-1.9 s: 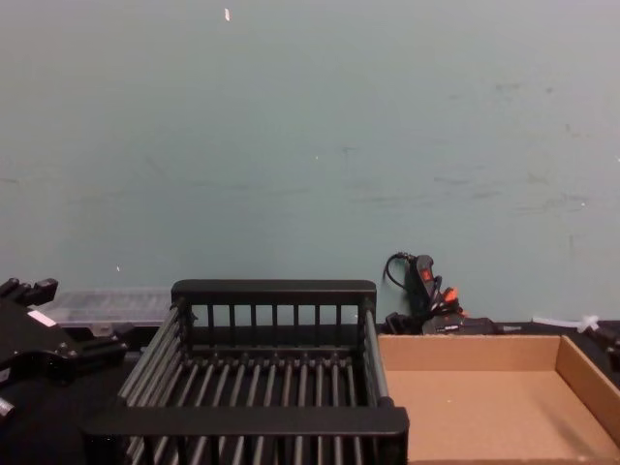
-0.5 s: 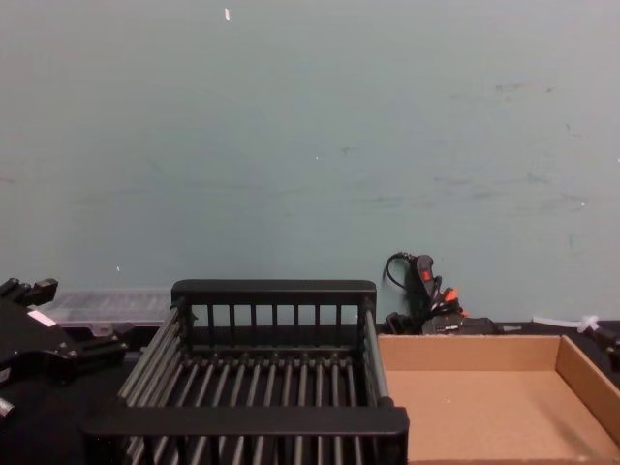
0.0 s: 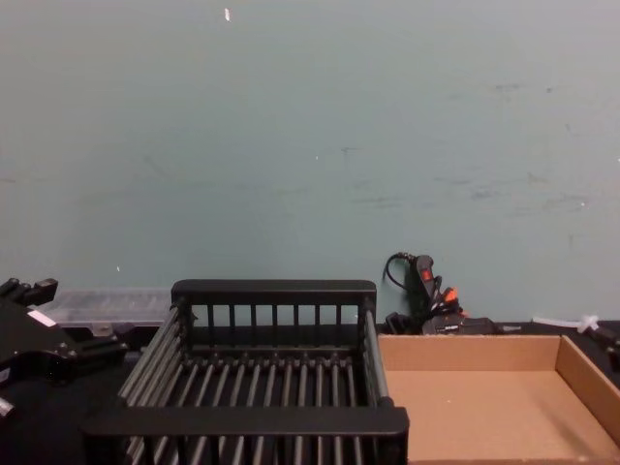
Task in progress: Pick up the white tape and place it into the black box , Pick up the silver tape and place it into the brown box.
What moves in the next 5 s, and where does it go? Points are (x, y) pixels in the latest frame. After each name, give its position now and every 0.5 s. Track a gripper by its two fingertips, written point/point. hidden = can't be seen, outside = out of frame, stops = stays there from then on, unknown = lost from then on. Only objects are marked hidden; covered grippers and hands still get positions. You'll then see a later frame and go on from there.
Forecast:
right gripper: (591, 336)/(618, 312) (596, 334)/(618, 310) (603, 328)/(618, 304) (609, 343)/(618, 319) (614, 400)/(618, 375) (617, 435)/(618, 409) outside outside outside outside outside

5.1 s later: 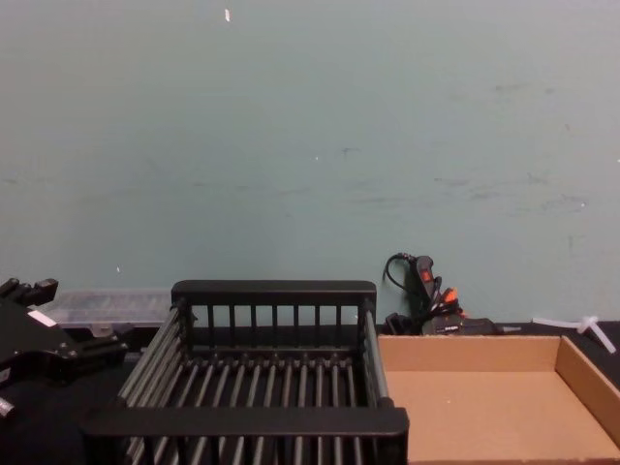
silver tape roll: hidden hidden hidden hidden (585, 433) (551, 376) (507, 325) (486, 333) (481, 372) (479, 400) (482, 405)
right gripper: outside outside outside outside (601, 405)/(617, 397) (565, 350)/(581, 342) (520, 302)/(535, 295) (498, 311)/(512, 304) (491, 350)/(505, 344) (485, 374)/(502, 366) (477, 376)/(508, 362)

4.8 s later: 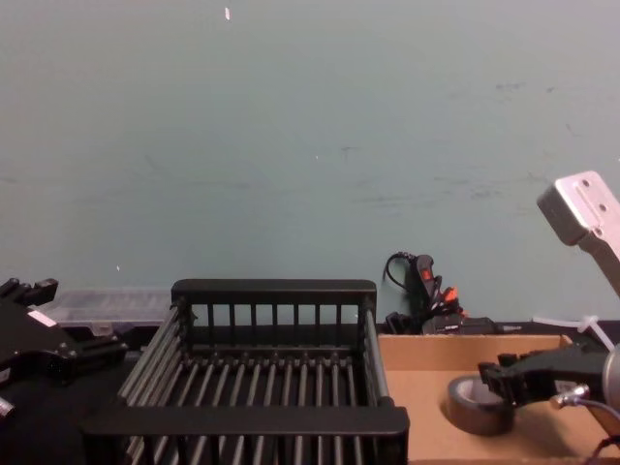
right gripper: (483, 374)/(504, 365) (467, 379)/(514, 357) (460, 382)/(523, 354) (468, 353)/(537, 326) (497, 340)/(567, 310) (530, 391)/(594, 360) (564, 455)/(618, 424) outside outside outside outside

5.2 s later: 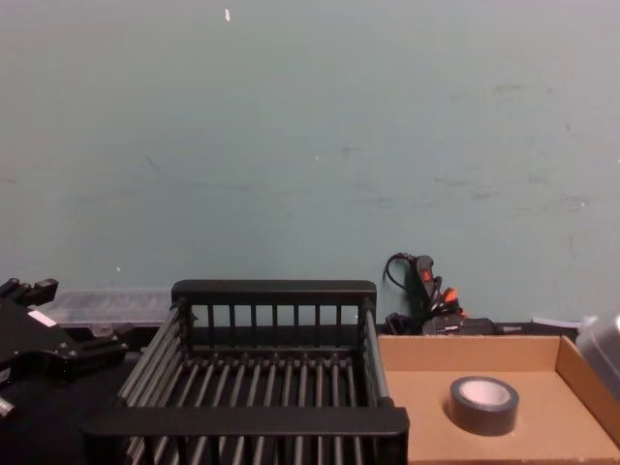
white tape roll: hidden hidden hidden hidden hidden hidden hidden (401, 433) (378, 359) (339, 312) (300, 305)
right gripper: outside outside outside outside outside outside outside (433, 401)/(445, 389) (404, 324)/(416, 314) (364, 280)/(376, 272) (324, 279)/(336, 272)

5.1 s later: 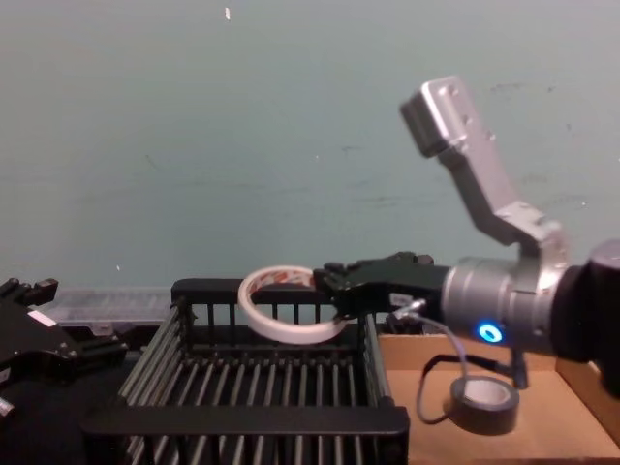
white tape roll: (293, 304) (281, 343) (283, 371) (284, 393) stops
right gripper: (317, 280)/(328, 273) (304, 319)/(316, 313) (303, 328)/(318, 318) (297, 337)/(322, 320) (282, 337)/(334, 311) (283, 315)/(345, 289) (332, 264)/(398, 238) (425, 273)/(496, 249) (525, 298)/(603, 277) (542, 331)/(618, 312) (542, 339)/(618, 319)

